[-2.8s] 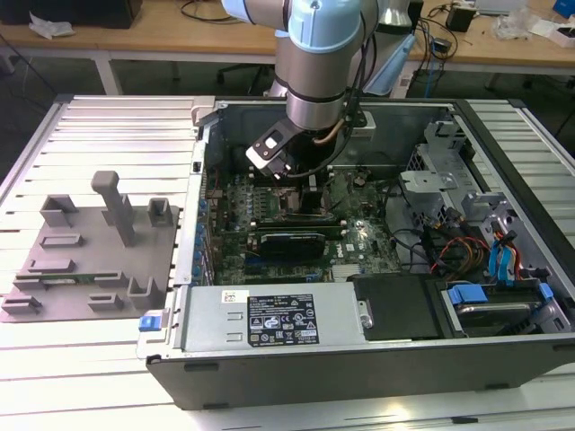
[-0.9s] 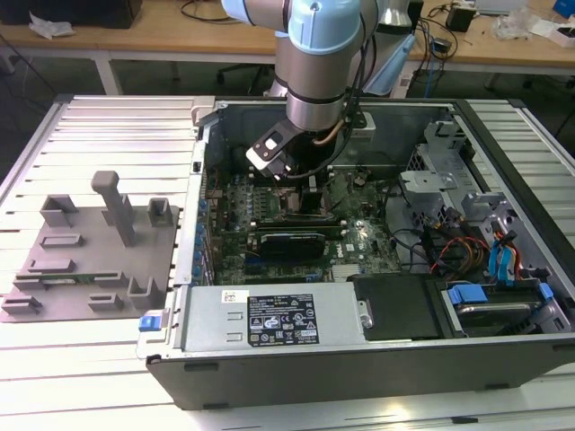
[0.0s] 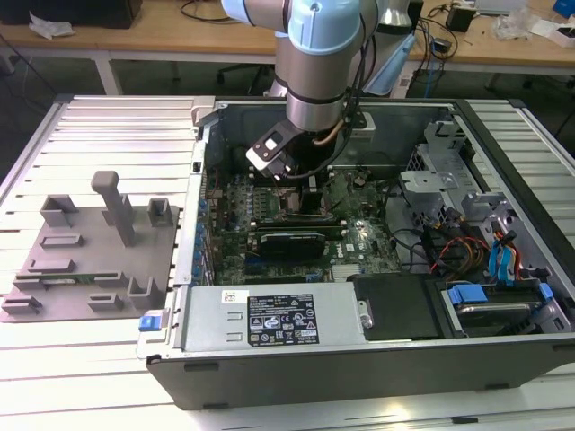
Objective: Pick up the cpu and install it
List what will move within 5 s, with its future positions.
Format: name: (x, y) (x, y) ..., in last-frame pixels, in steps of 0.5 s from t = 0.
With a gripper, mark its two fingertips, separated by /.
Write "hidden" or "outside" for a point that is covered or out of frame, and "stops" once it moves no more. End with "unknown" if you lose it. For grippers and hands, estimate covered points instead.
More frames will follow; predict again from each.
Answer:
gripper: (305, 215)/(302, 195) (305, 215)/(302, 194) (306, 211)/(302, 190) (306, 209)/(303, 187) (306, 208)/(303, 188) (305, 203)/(304, 195) stops

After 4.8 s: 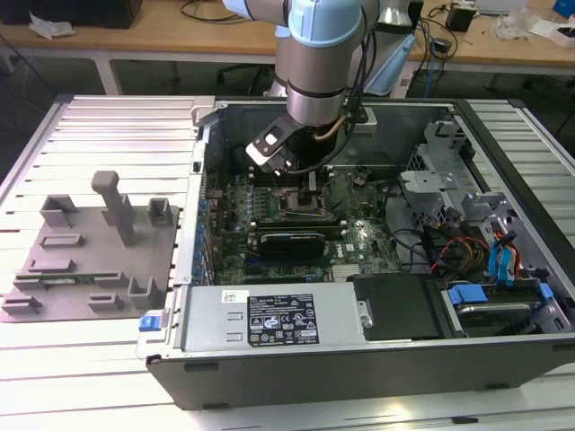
gripper: (304, 203)/(304, 202) (304, 201)/(304, 200) (305, 196)/(305, 196) (306, 185)/(306, 185) (307, 178)/(307, 178) (307, 178)/(307, 177) (307, 178)/(307, 178) (307, 177)/(307, 177) (308, 174)/(308, 174) (314, 174)/(314, 174) (321, 174)/(321, 174)

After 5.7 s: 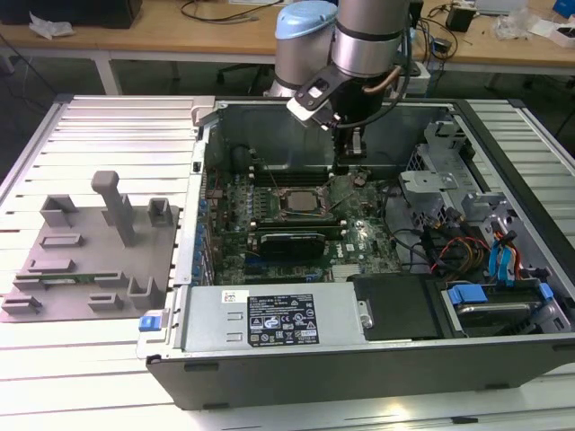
metal CPU socket cover: (340, 191) (340, 191) (340, 191) (340, 191) (340, 191) (340, 191) (340, 191) (339, 191) (336, 189) (328, 187) (317, 191)
gripper: (337, 173)/(337, 173) (354, 173)/(354, 173) (364, 173)/(364, 172) (367, 174)/(367, 174) (367, 178)/(367, 178) (365, 183)/(365, 183) (365, 184)/(365, 184) (358, 184)/(357, 184) (352, 184)/(352, 184) (342, 184)/(342, 184) (330, 184)/(330, 184)

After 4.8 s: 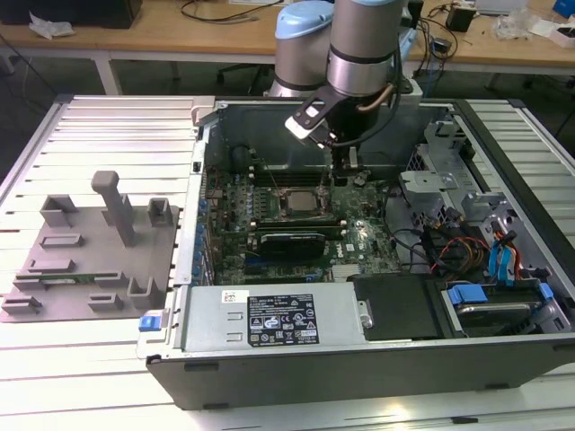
metal CPU socket cover: (323, 187) (308, 197) (303, 201) stops
gripper: (336, 184)/(336, 184) (328, 184)/(328, 184) (326, 185)/(326, 184) (325, 186)/(325, 185) (317, 188)/(317, 188) (316, 190)/(316, 190) stops

